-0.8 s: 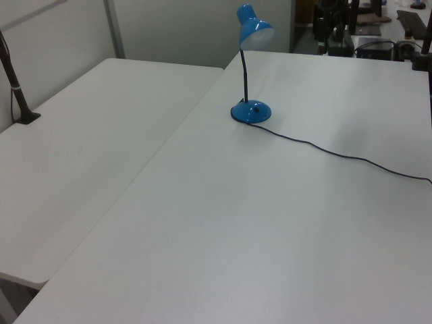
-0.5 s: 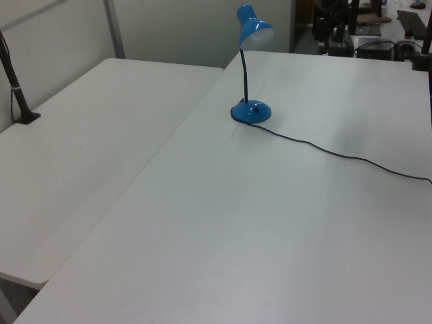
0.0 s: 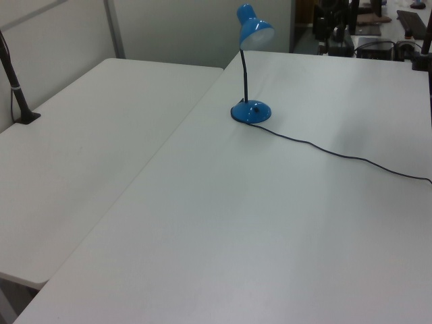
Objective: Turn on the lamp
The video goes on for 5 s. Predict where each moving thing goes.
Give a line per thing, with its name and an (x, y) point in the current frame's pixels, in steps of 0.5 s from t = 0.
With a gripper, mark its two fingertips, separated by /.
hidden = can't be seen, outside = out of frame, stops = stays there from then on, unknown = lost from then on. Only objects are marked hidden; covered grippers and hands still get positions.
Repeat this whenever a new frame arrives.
gripper: (339, 43)/(324, 53) (339, 42)/(324, 53) (334, 49)/(325, 55) (306, 56)/(305, 57) (278, 79)/(278, 80) (270, 98)/(270, 98) (265, 105)/(265, 105) (259, 102)/(259, 102) (256, 105)/(256, 105) stops

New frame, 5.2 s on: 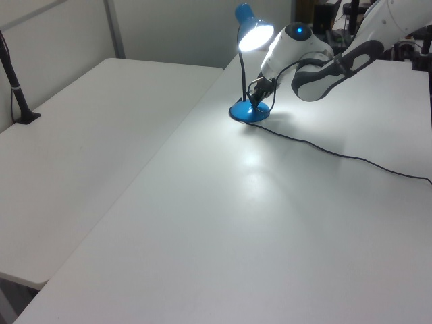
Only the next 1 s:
gripper: (254, 105)/(254, 105) (254, 101)/(254, 101) (277, 96)/(275, 96)

